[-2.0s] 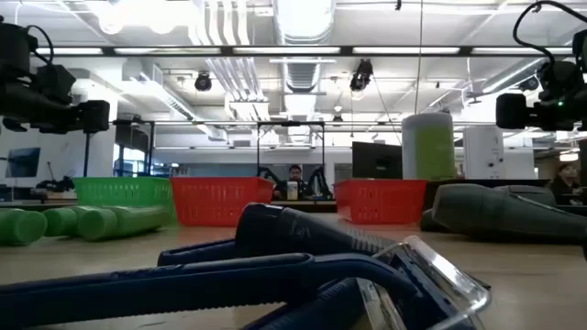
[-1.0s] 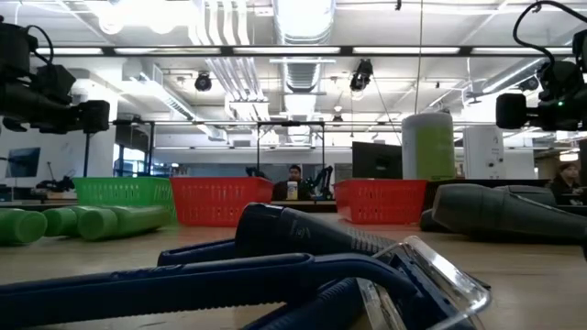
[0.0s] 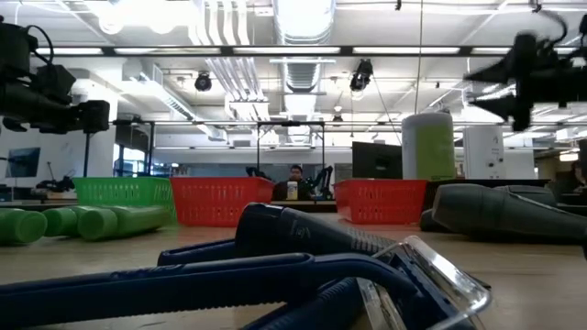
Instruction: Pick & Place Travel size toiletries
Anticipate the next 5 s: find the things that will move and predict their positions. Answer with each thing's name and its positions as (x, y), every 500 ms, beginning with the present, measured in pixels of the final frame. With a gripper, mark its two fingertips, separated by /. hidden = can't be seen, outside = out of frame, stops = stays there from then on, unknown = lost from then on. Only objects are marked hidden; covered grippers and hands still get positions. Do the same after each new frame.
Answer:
robot's right gripper: (463, 76)/(465, 98) outside/(456, 21) outside/(418, 1) (397, 21)/(390, 51) (380, 21)/(372, 52) (367, 30)/(363, 73) (387, 20)/(380, 77) (492, 63)/(489, 115) outside outside outside

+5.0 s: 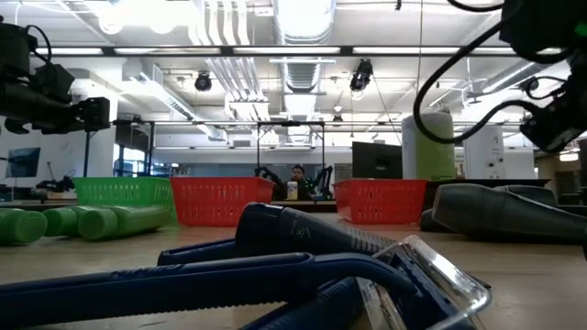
gray travel bottle: hidden hidden hidden hidden (512, 122) (482, 157) hidden hidden hidden hidden hidden
robot's right gripper: outside outside outside outside (458, 121)/(481, 136) (447, 172)/(466, 180) (438, 170)/(464, 178) (559, 104)/(538, 129) outside outside outside

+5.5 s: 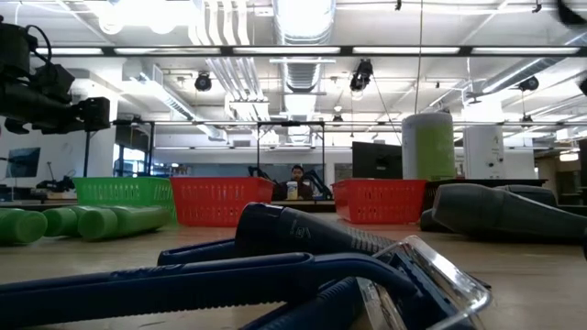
gray travel bottle: hidden hidden (449, 174) (442, 177) (438, 182) (438, 183) (438, 183) (438, 183) (433, 184) stops
black plastic basket: (484, 201) (483, 200) (481, 198) (477, 200) (475, 201) (474, 201) (472, 201) (470, 201) (466, 202) stops
robot's right gripper: outside (482, 124)/(515, 141) (423, 173)/(451, 184) (412, 180)/(447, 191) (422, 157)/(465, 177) (532, 144)/(533, 170) (534, 168)/(526, 186) (507, 186)/(511, 191) (502, 160)/(503, 175) (500, 165)/(476, 185) (508, 232)/(479, 233)

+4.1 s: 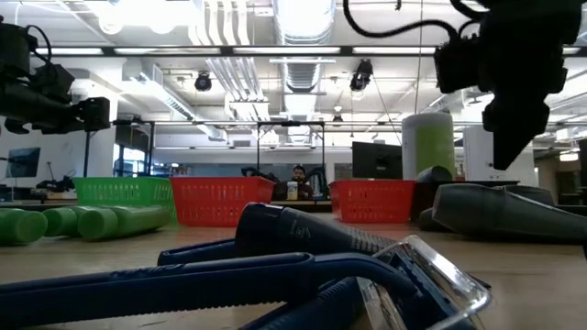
gray travel bottle: (512, 214) (513, 214) (514, 214) (500, 170) (474, 141) (448, 175) stops
robot's right gripper: (502, 153)/(500, 172) (500, 185)/(473, 199) (511, 236)/(483, 236) (497, 154)/(487, 163) (444, 155)/(474, 164) (427, 171)/(456, 181) (422, 148)/(450, 162) (485, 126)/(475, 143) (511, 193)/(492, 195) (502, 238)/(495, 230) (476, 214)/(476, 215)

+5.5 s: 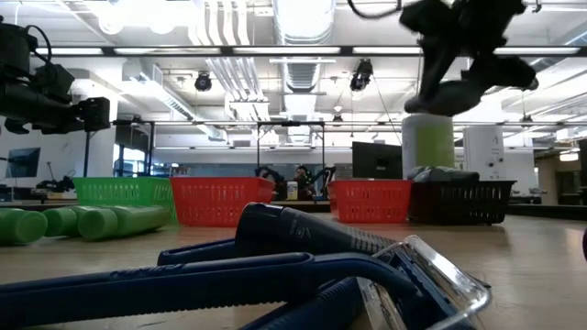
gray travel bottle: (444, 99) (447, 153) (451, 170) (445, 171) stops
robot's right gripper: (422, 106)/(446, 119) (429, 163)/(454, 169) (430, 177)/(455, 179) (416, 148)/(447, 155) (439, 130)/(458, 145) (442, 104)/(462, 127) (437, 103)/(454, 124) (432, 99)/(444, 124) (426, 101)/(443, 130) (408, 74)/(427, 116) (382, 40)/(400, 84)

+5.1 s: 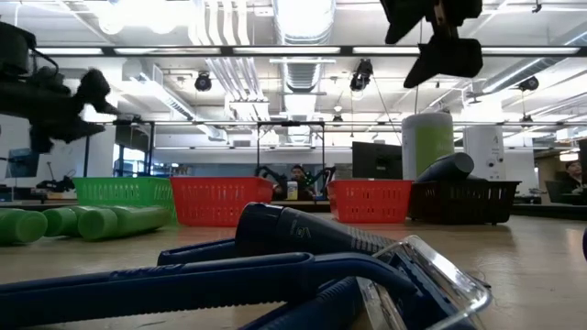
green travel bottle: (15, 226) (15, 226) (15, 226) (15, 226) (15, 226) (15, 226) (15, 226) (15, 226) (15, 226) (15, 226) (10, 215)
robot's left gripper: (103, 134)/(119, 118) (119, 80)/(128, 58) (135, 97)/(148, 82) (134, 82)/(132, 54) (62, 66)/(30, 35) outside (9, 19)/outside outside (5, 183)/outside outside outside
robot's right gripper: (390, 49)/(406, 89) (394, 57)/(407, 90) (392, 69)/(405, 99) (382, 79)/(397, 106) (386, 85)/(398, 107) (385, 84)/(400, 108) (386, 86)/(399, 107) (386, 85)/(402, 110) (398, 91)/(416, 118) (403, 94)/(420, 120) (408, 90)/(421, 116)

